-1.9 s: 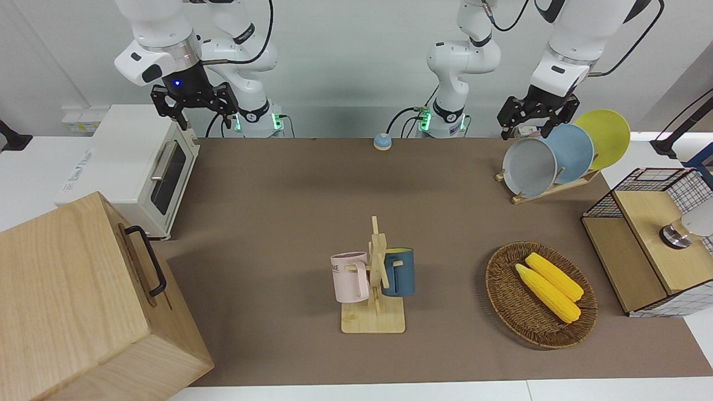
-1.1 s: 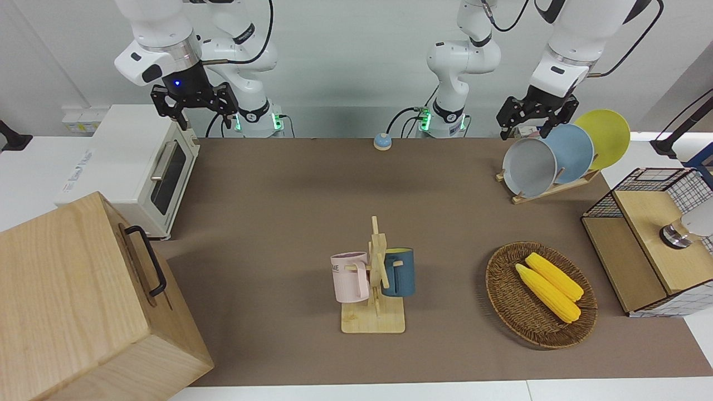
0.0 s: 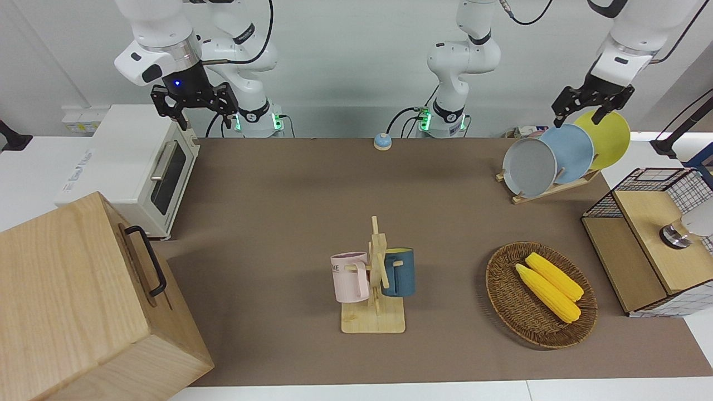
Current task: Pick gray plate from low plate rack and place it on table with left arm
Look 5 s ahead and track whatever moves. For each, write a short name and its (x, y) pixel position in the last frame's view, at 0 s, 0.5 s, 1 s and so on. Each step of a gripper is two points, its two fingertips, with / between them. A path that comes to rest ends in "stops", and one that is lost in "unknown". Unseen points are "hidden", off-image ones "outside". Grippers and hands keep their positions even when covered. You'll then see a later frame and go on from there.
gray plate: (530, 167) (530, 167) (530, 167) (530, 167) (530, 167) (530, 167) (530, 166) (533, 161) (534, 158) (545, 142) (547, 122)
right gripper: (557, 126)/(595, 123) (557, 127)/(592, 123) (551, 139)/(582, 136) (540, 152)/(569, 148) (537, 159)/(552, 156) (540, 160)/(544, 160) (540, 160)/(544, 160) (543, 153)/(546, 153) (545, 151)/(548, 151) (556, 133)/(559, 133) (559, 113)/(562, 113)

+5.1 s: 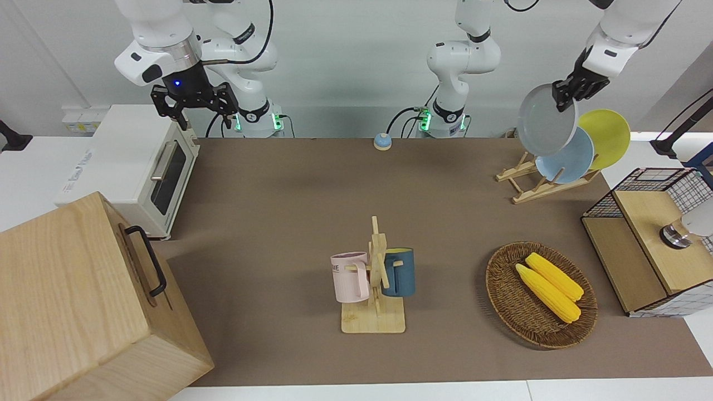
gray plate: (547, 119) (517, 136) (488, 145) (459, 153) (444, 159) (440, 167) (437, 171) (435, 173) (433, 179) (436, 186) (436, 188)
right gripper: (559, 110)/(563, 110) (528, 128)/(531, 128) (497, 137)/(501, 138) (467, 146)/(470, 147) (452, 153)/(456, 154) (446, 159)/(449, 161) (443, 163)/(447, 165) (443, 164)/(448, 167) (442, 166)/(448, 169) (448, 169)/(463, 167) (466, 162)/(499, 157)

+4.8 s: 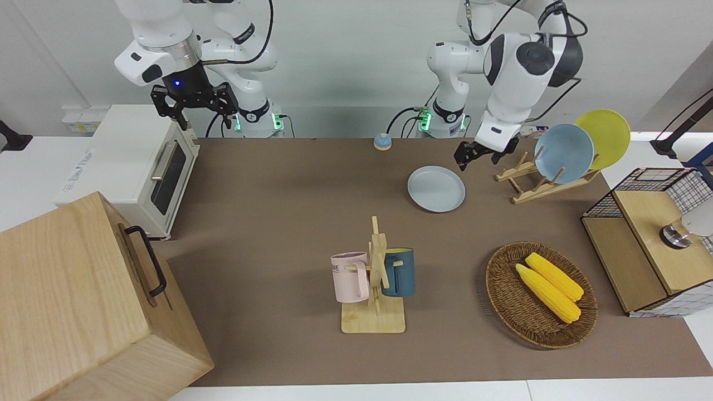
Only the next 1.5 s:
right gripper: (461, 169)/(494, 164) (473, 152)/(507, 146) (480, 140)/(515, 135) (488, 132)/(524, 127)

